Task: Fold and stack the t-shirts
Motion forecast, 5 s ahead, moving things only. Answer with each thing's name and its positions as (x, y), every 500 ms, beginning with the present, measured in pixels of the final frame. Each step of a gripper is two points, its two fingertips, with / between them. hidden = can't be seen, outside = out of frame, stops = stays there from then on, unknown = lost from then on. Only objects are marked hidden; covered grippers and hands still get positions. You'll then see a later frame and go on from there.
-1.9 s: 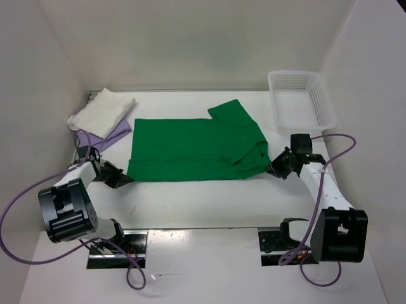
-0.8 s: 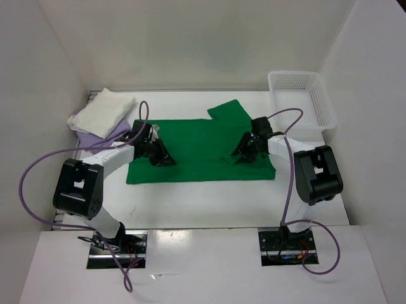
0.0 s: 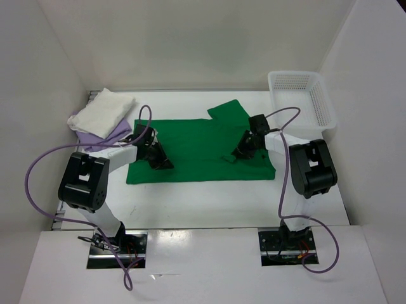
green t-shirt: (202, 149) (202, 149) (202, 149) (202, 152) (199, 163) stops
robot's left gripper: (173, 166)/(173, 166) (172, 166)/(172, 166) (183, 168)/(183, 168) (178, 180)/(178, 180) (170, 174)/(170, 174) (132, 132)/(133, 130) (127, 137)/(131, 133) (129, 135)/(129, 134) (130, 136)/(130, 136) (133, 136)/(133, 136) (134, 136)/(134, 136)
robot's right gripper: (232, 154)/(235, 156) (220, 131)/(225, 135) (215, 156)/(215, 156) (211, 173)/(211, 173) (210, 180)/(210, 180) (210, 158)/(210, 158) (209, 158)/(209, 158) (206, 153)/(208, 153) (231, 113)/(238, 117) (228, 110)/(236, 112) (230, 112)/(230, 112)

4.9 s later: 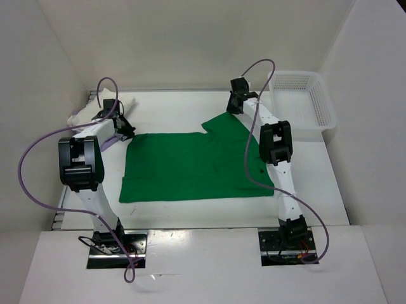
green t-shirt: (199, 163) (199, 164) (198, 169) (198, 177) (198, 177) (198, 177) (198, 177) (198, 177) (198, 177) (198, 177) (185, 166)
robot's left gripper: (134, 136)/(134, 136) (133, 134)/(133, 134) (130, 148)/(130, 148) (124, 158)/(124, 158) (116, 156)/(119, 153) (148, 163)/(150, 162) (151, 172)/(151, 172) (146, 172)/(146, 172) (153, 161)/(153, 161) (153, 169)/(153, 169) (146, 178)/(147, 178)
robot's right gripper: (230, 112)/(230, 112) (237, 120)/(237, 120) (257, 146)/(257, 146) (264, 161)/(264, 161) (265, 166)/(267, 167) (230, 159)/(235, 160) (226, 160)/(231, 161) (225, 168)/(225, 168) (219, 183)/(225, 183) (232, 168)/(232, 168) (211, 140)/(211, 140)

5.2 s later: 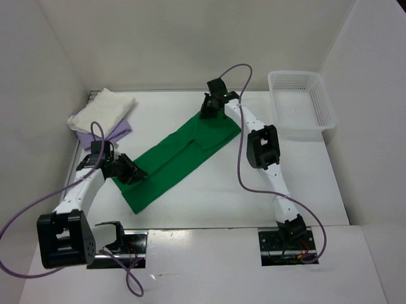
green t-shirt: (176, 158) (176, 158) (175, 156) (175, 152) (176, 151) (179, 151) (189, 151) (206, 151) stops
robot's left gripper: (144, 177)/(147, 174) (148, 166)/(148, 166) (157, 160)/(157, 160) (183, 154)/(183, 154) (161, 148)/(163, 146) (155, 156)/(158, 154) (170, 169)/(176, 167) (184, 200)/(192, 198) (193, 205)/(193, 205) (175, 210)/(184, 208) (181, 206)/(187, 204)
robot's right gripper: (199, 117)/(199, 117) (228, 127)/(228, 127) (234, 140)/(234, 140) (224, 110)/(224, 110) (193, 168)/(193, 168) (177, 178)/(178, 178) (224, 165)/(229, 168) (233, 184)/(241, 189) (236, 188)/(242, 192) (228, 205)/(235, 209) (229, 206)/(232, 208)

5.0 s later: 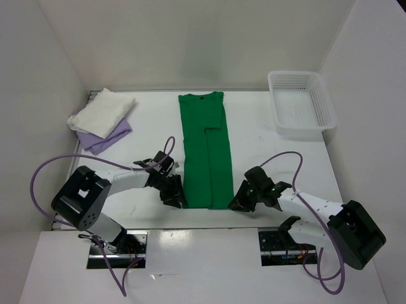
green t-shirt: (206, 150) (204, 150) (203, 144) (203, 139) (203, 137) (203, 137) (204, 138) (204, 138) (203, 140) (198, 156) (193, 160)
robot's left gripper: (181, 206)/(187, 204) (178, 212)/(178, 212) (176, 168)/(176, 168) (181, 141)/(181, 141) (177, 134)/(182, 130) (191, 170)/(194, 169) (185, 176)/(192, 172) (178, 176)/(186, 171) (183, 173)/(183, 173) (171, 194)/(171, 194) (173, 145)/(173, 145)
robot's right gripper: (229, 206)/(232, 208) (224, 214)/(224, 214) (227, 163)/(227, 163) (226, 143)/(226, 143) (223, 135)/(229, 138) (212, 146)/(212, 146) (220, 167)/(222, 168) (221, 168)/(231, 172) (226, 174)/(226, 174) (221, 190)/(221, 190) (218, 137)/(218, 137)

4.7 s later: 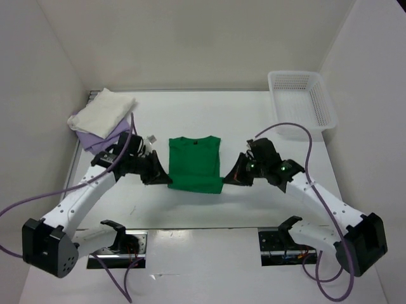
green t-shirt: (195, 165) (192, 157) (191, 153) (191, 152) (191, 151) (192, 149) (202, 140) (158, 93) (136, 101) (114, 109) (97, 115)
robot's left gripper: (171, 182)/(171, 182) (170, 140)/(170, 140) (161, 131)/(166, 125) (177, 168)/(182, 165) (176, 168)/(186, 161) (161, 165)/(172, 156) (181, 146)/(181, 146) (151, 89)/(151, 89) (107, 145)/(111, 127) (142, 144)/(151, 132) (159, 151)/(169, 142)
robot's right gripper: (223, 181)/(223, 181) (215, 134)/(215, 134) (210, 127)/(218, 131) (193, 140)/(193, 140) (186, 136)/(186, 136) (186, 123)/(193, 126) (216, 123)/(223, 127) (235, 125)/(241, 130) (232, 129)/(239, 135) (211, 151)/(225, 157) (211, 154)/(225, 159)

